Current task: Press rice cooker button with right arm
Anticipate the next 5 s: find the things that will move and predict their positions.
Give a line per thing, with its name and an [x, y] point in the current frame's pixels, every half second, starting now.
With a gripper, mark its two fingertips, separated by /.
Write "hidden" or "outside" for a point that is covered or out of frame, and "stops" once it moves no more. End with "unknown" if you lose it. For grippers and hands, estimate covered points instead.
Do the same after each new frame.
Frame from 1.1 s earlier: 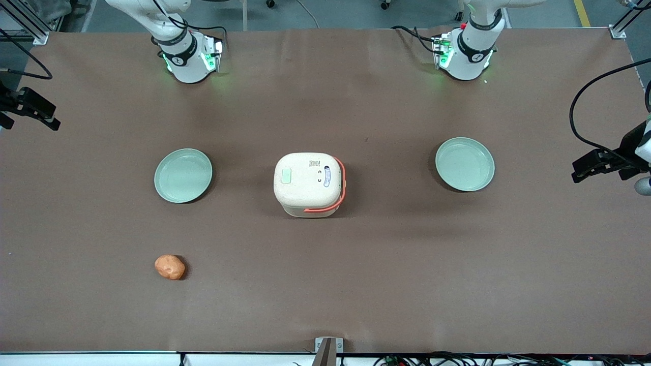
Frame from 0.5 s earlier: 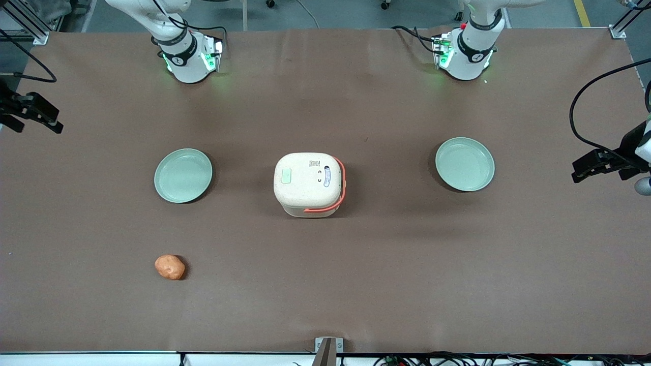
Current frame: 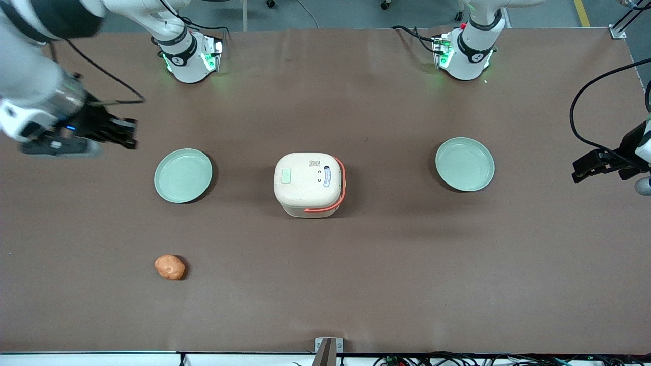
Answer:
cream rice cooker lid: [308, 179] [308, 179] [308, 179] [308, 179] [308, 179] [308, 179] [309, 177] [314, 170] [331, 167] stops
gripper: [132, 147]/[137, 146] [231, 156]/[233, 156] [275, 169]/[275, 169] [280, 176]/[280, 176] [286, 177]/[286, 177] [287, 178]/[288, 178] [286, 176]/[287, 176] [256, 160]/[258, 160] [142, 172]/[159, 177] [69, 157]/[102, 168] [18, 151]/[56, 156]

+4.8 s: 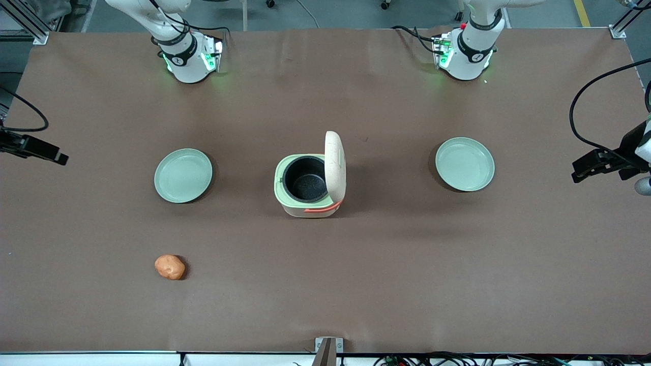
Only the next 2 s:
gripper: [30, 155]/[65, 161] [18, 150]/[58, 154] [4, 140]/[47, 142] [8, 137]/[51, 139] [17, 131]/[59, 133]

